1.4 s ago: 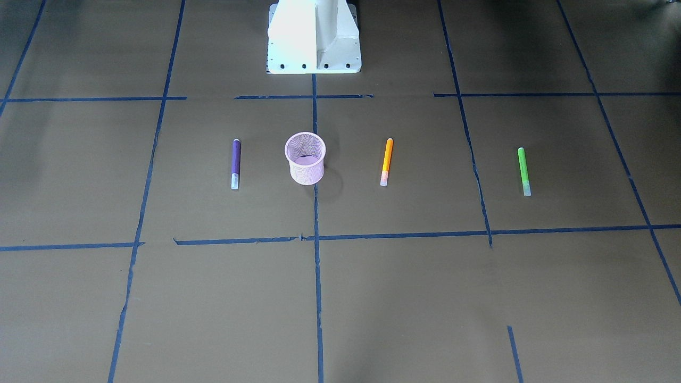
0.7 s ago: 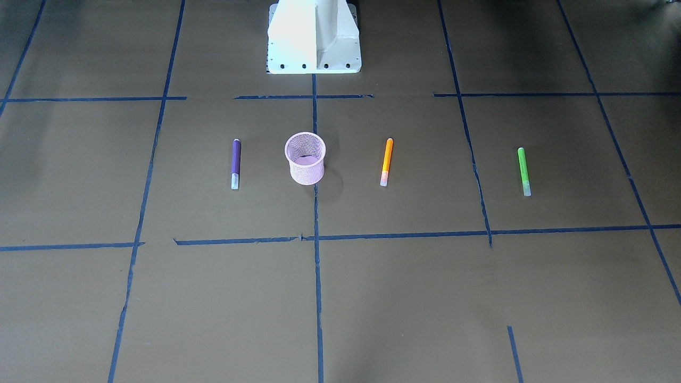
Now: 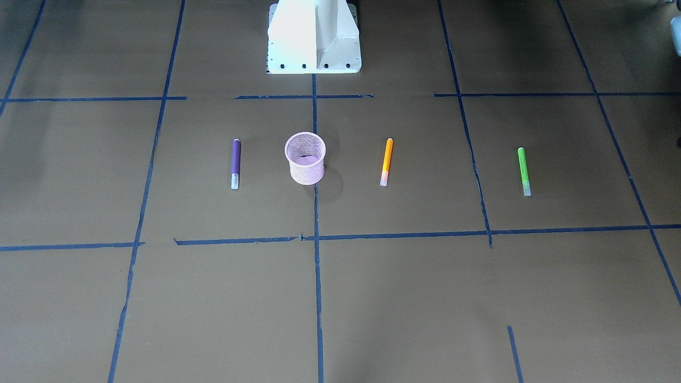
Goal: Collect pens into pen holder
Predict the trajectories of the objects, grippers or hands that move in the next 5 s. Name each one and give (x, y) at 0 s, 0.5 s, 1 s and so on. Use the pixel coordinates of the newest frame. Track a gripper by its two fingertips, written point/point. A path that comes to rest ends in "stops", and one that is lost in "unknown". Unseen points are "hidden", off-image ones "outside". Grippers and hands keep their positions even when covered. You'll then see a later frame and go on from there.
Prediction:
green pen: (524, 171) (524, 171) (524, 171) (524, 171) (524, 171) (521, 172) (519, 173) (507, 172) (446, 165) (386, 157) (340, 154)
robot's left gripper: outside/(670, 150) (611, 172)/(573, 162) (556, 178)/(521, 173) (542, 181)/(509, 178) (530, 182)/(517, 180) (530, 182)/(520, 181) (526, 182)/(520, 182) (512, 181)/(505, 180) (484, 168)/(476, 166) (397, 158)/(389, 156) (340, 158)/(332, 156)

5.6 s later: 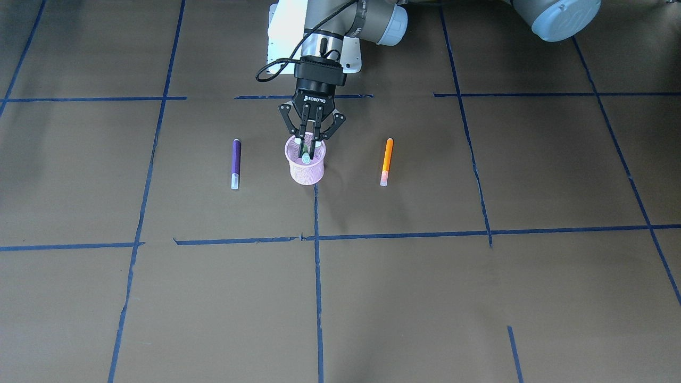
robot's left gripper: (309, 160)/(301, 158) (318, 160)/(290, 156) (325, 144)/(284, 136) (359, 143)/(319, 139) (407, 143)/(366, 138) (418, 141)/(378, 134) stops

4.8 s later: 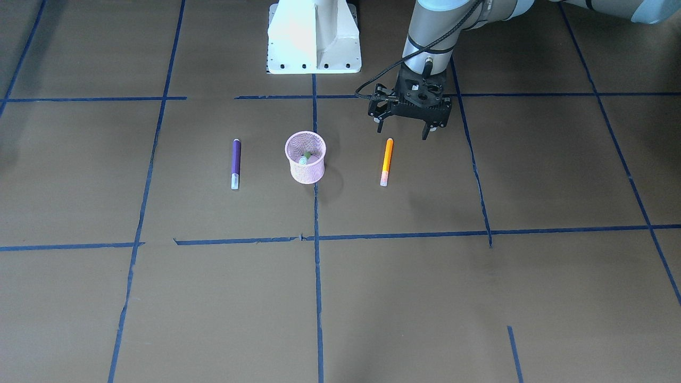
yellow pen: hidden hidden hidden (81, 188) (178, 167) (229, 158) (274, 151) (297, 148) (299, 152) (304, 156) (306, 159)
robot's left gripper: (421, 139)/(380, 132) (420, 138)/(380, 131) (420, 135)/(379, 128) (435, 139)/(395, 135) (438, 140)/(397, 136) (438, 139)/(397, 136) (437, 139)/(397, 136) (436, 138)/(395, 135) (435, 138)/(394, 135) (431, 144)/(391, 142) (412, 162)/(376, 161)
robot's right gripper: outside outside outside (91, 191)/(82, 195) (175, 171)/(167, 175) (263, 149)/(255, 152) (301, 143)/(293, 145) (303, 150)/(295, 152) (320, 144)/(295, 150) (314, 137)/(272, 145) (267, 141)/(223, 146)

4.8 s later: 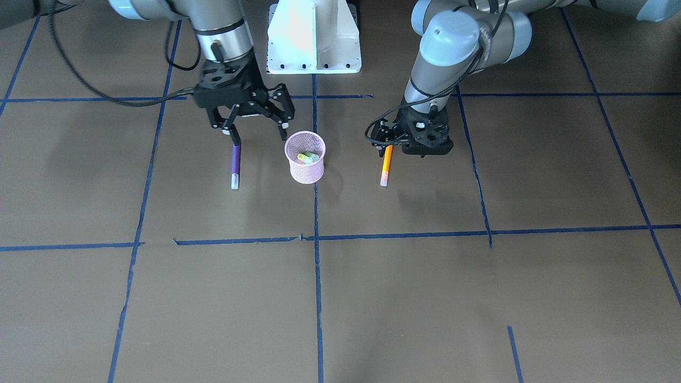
orange pen: (386, 162) (386, 162) (386, 162) (386, 162) (386, 164) (382, 167) (368, 165) (345, 160) (321, 154) (307, 154) (303, 159)
robot's left gripper: (421, 153)/(383, 152) (404, 166)/(371, 166) (395, 168)/(375, 168) (393, 169)/(378, 169) (389, 170)/(382, 170) (385, 170)/(378, 170) (363, 167)/(356, 165) (325, 156)/(316, 153) (311, 161)/(303, 159) (310, 160)/(302, 158) (312, 156)/(291, 151)
robot's right gripper: (288, 138)/(244, 143) (250, 142)/(205, 149) (245, 143)/(200, 150) (244, 144)/(199, 150) (244, 144)/(199, 150) (244, 144)/(199, 150) (244, 143)/(199, 150) (242, 143)/(197, 149) stops

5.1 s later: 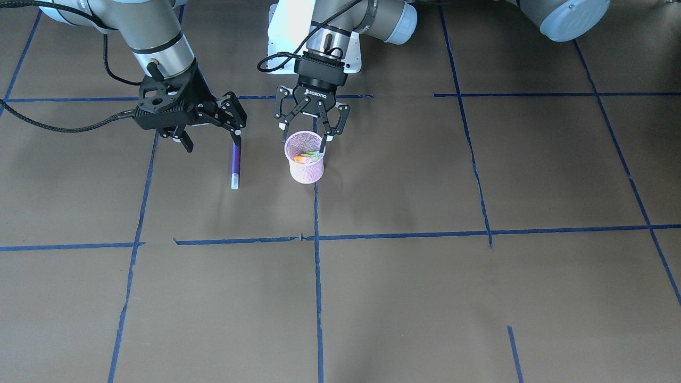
robot's left gripper: (316, 154)/(287, 147) (317, 138)/(275, 124) (346, 133)/(305, 120) (395, 134)/(354, 125) (412, 136)/(371, 129) stops
robot's right gripper: (238, 144)/(193, 150) (237, 144)/(192, 151) (232, 145)/(187, 152) (219, 148)/(176, 151) (230, 154)/(189, 156) (240, 160)/(203, 161) (241, 166)/(212, 167) (246, 173)/(222, 173) (245, 174)/(225, 174) stops

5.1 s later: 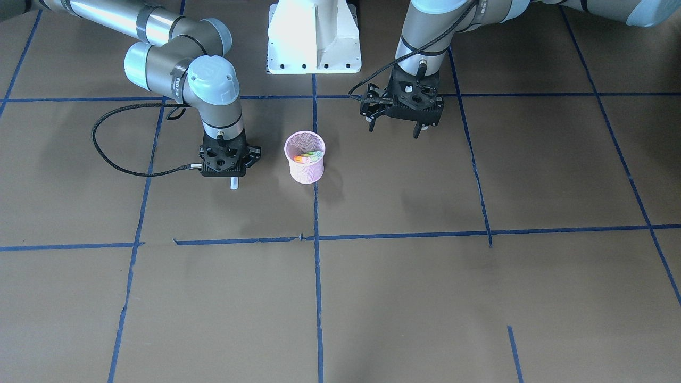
purple pen: (235, 164) (238, 164) (242, 161) (259, 152) (276, 142) (286, 142) (291, 148) (296, 153) stops
robot's left gripper: (412, 137)/(372, 130) (412, 137)/(372, 130) (413, 137)/(372, 131) (417, 138)/(377, 133) (417, 139)/(377, 133) (417, 138)/(377, 133) (416, 138)/(376, 132) (416, 138)/(376, 132) (423, 139)/(382, 133) (483, 150)/(441, 141) (586, 155)/(542, 141)
robot's right gripper: (240, 173)/(232, 173) (240, 176)/(233, 176) (246, 168)/(238, 168) (265, 154)/(257, 154) (284, 142)/(276, 143) (290, 147)/(281, 147) (307, 144)/(284, 144) (312, 138)/(272, 138) (281, 141)/(238, 141) (201, 148)/(155, 154) (55, 154)/(2, 169)

